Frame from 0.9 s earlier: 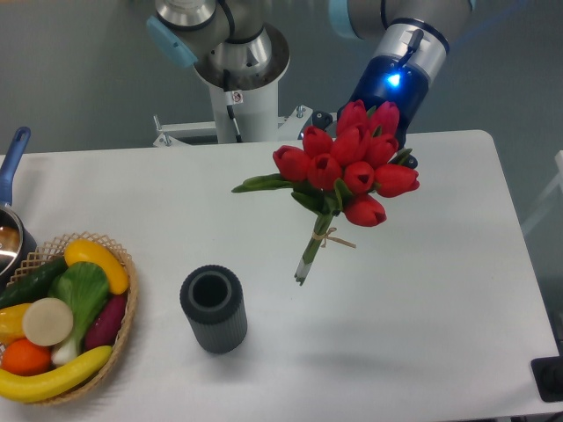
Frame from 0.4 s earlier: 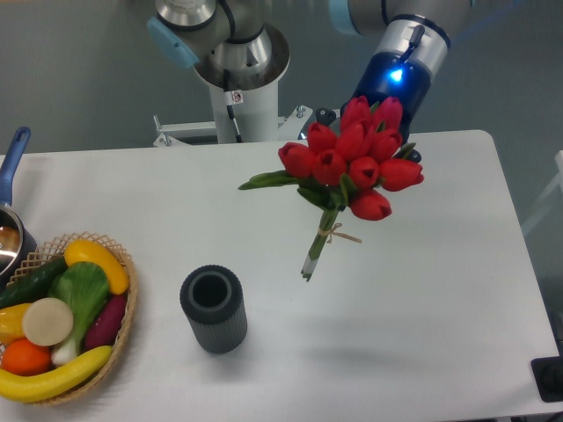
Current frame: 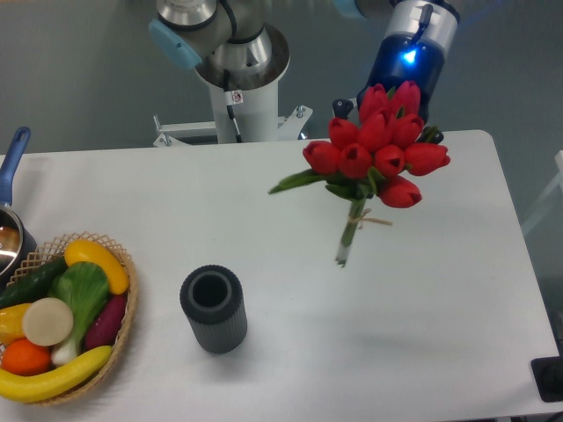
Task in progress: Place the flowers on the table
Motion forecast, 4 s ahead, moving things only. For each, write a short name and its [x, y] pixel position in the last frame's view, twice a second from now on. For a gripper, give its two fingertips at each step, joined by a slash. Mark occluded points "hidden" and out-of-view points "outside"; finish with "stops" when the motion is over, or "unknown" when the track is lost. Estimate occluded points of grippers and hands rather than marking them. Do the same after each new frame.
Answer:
red tulip bouquet: [374, 162] [374, 183] [367, 209] [350, 242] [339, 267] [338, 280] stops
gripper: [370, 197]/[353, 191] [399, 194]/[383, 192] [399, 195]/[387, 191] [374, 233]/[364, 227] [360, 257]/[351, 250] [364, 267]/[343, 252] [386, 266]/[346, 241] [407, 240]/[358, 218] [429, 174]/[388, 147]

